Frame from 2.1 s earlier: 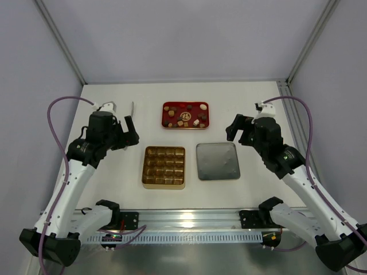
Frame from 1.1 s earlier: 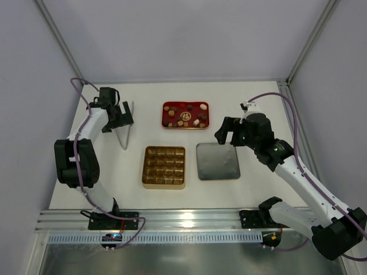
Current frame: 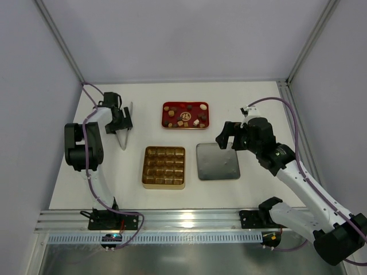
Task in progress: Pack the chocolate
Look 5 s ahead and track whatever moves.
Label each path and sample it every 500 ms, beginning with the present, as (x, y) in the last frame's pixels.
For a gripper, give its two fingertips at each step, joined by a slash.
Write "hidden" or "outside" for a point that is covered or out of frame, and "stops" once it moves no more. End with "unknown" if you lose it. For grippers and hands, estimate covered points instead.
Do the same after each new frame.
metal tongs: (123, 126) (124, 127) (124, 129) (121, 120) (119, 112) (133, 111) (151, 111) (167, 114) (172, 117) (173, 120) (174, 120)
robot's left gripper: (116, 133)/(130, 129) (117, 133)/(128, 130) (122, 134)/(130, 131) (118, 129)/(126, 126) (117, 123)/(126, 120) (123, 119)/(132, 117) (145, 113)/(155, 113) (163, 117)/(172, 117) (167, 122)/(176, 122) (169, 124)/(178, 124) (171, 123)/(179, 123)

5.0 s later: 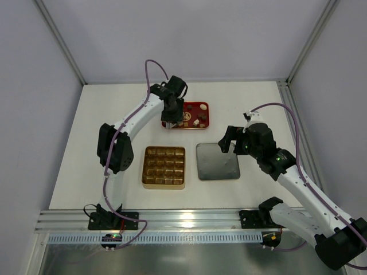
metal tongs: (174, 120) (174, 119) (174, 120) (174, 121) (174, 119) (174, 117) (173, 117) (171, 118) (170, 120) (160, 127) (146, 146)
dark chocolate piece: hidden hidden hidden hidden hidden hidden hidden hidden hidden (169, 120) (156, 135)
robot's left gripper: (171, 123)/(179, 123) (171, 122)/(178, 123) (170, 123)/(178, 123) (171, 123)/(177, 124) (172, 119)/(178, 120) (172, 118)/(177, 118) (171, 119)/(176, 120) (170, 120)/(175, 121) (168, 122)/(173, 122) (157, 130)/(162, 130) (143, 148)/(148, 148)

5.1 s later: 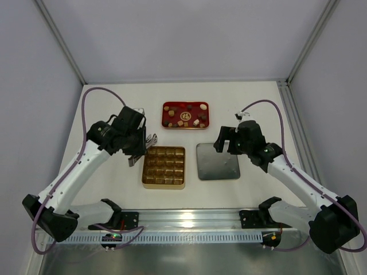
metal tongs: (142, 150) (137, 159) (138, 162) (140, 161) (141, 160) (150, 148) (173, 125) (185, 121) (187, 121) (187, 123) (187, 125)
dark chocolate piece: (153, 139) (148, 147) (149, 150) (151, 150) stops
robot's left gripper: (140, 153)/(146, 153) (134, 164)/(140, 164) (136, 164)/(142, 164) (137, 163)/(144, 163) (136, 162)/(144, 162) (143, 146)/(151, 146) (170, 127)/(179, 128) (181, 123)/(190, 125) (182, 124)/(190, 126) (184, 126)/(191, 128) (185, 127)/(190, 128)

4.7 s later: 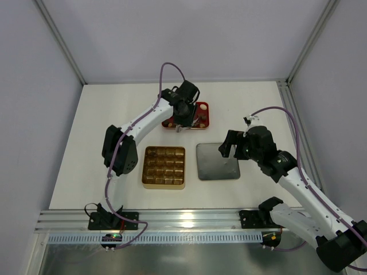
metal tongs: (188, 124) (187, 124) (185, 121) (180, 119) (166, 135) (151, 153) (152, 152) (160, 139) (169, 126) (175, 117) (167, 114)
white square chocolate: (196, 122) (195, 121) (193, 117) (189, 113) (175, 127) (161, 144) (158, 150) (159, 152) stops
robot's left gripper: (184, 126)/(190, 128) (185, 127)/(189, 128) (185, 121)/(189, 122) (180, 121)/(184, 121) (156, 136)/(161, 137) (145, 158)/(149, 159) (146, 159)/(151, 160) (145, 156)/(152, 157) (168, 126)/(176, 127) (166, 118)/(175, 118) (161, 116)/(169, 117)
robot's right gripper: (220, 148)/(238, 149) (219, 148)/(238, 149) (219, 149)/(238, 150) (217, 148)/(236, 149) (215, 148)/(233, 149) (213, 148)/(231, 149) (213, 148)/(231, 149) (213, 148)/(231, 149) (215, 148)/(233, 150) (219, 149)/(238, 150) (218, 149)/(237, 150)

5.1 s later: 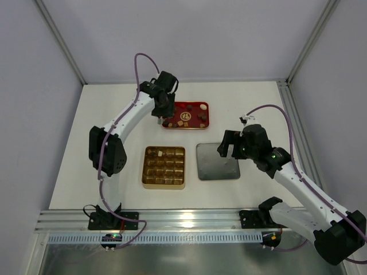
metal tongs: (166, 113) (167, 117) (167, 118) (167, 117) (166, 115) (161, 119) (155, 138) (156, 156) (158, 156) (158, 150) (164, 133)
caramel-coloured chocolate: hidden hidden hidden hidden hidden (170, 110) (167, 127) (167, 146) (169, 147) (169, 151) (170, 153)
robot's left gripper: (161, 117)/(169, 117) (163, 120)/(170, 121) (164, 121)/(170, 121) (165, 120)/(170, 121) (164, 118)/(169, 118) (159, 120)/(164, 120) (153, 141)/(158, 142) (153, 158)/(158, 159) (154, 159)/(160, 160) (153, 159)/(160, 160) (157, 134)/(166, 136)

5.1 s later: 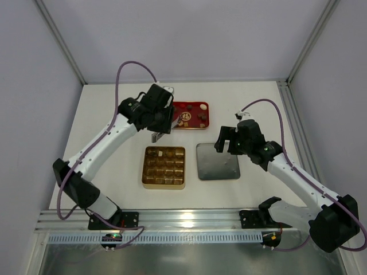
metal tongs: (166, 128) (175, 120) (185, 118) (194, 119) stops
robot's left gripper: (161, 129)/(170, 130) (170, 122)/(178, 123) (182, 120)/(190, 122) (189, 120)/(197, 122) (191, 123)/(199, 125) (191, 123)/(198, 125) (192, 124)/(198, 126) (193, 121)/(199, 123) (193, 123)/(199, 124) stops
robot's right gripper: (215, 146)/(234, 147) (216, 146)/(235, 147) (219, 147)/(238, 148) (221, 146)/(240, 147) (222, 146)/(241, 147) (223, 146)/(242, 147) (223, 147)/(243, 148) stops

